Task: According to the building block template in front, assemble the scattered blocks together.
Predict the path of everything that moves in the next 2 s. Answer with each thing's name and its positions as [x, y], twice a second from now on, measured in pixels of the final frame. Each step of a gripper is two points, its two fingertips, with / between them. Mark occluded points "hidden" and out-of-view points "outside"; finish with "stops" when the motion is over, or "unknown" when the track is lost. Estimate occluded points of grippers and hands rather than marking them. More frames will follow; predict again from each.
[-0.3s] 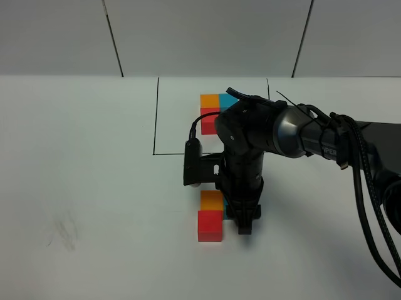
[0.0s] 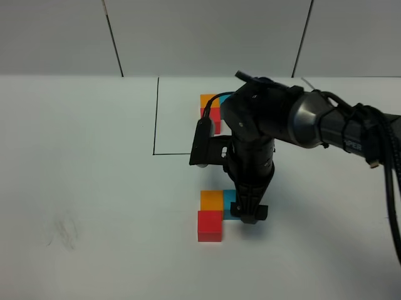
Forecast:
black robot gripper: [249, 223]/[246, 189] [368, 167]/[360, 145] outside outside outside

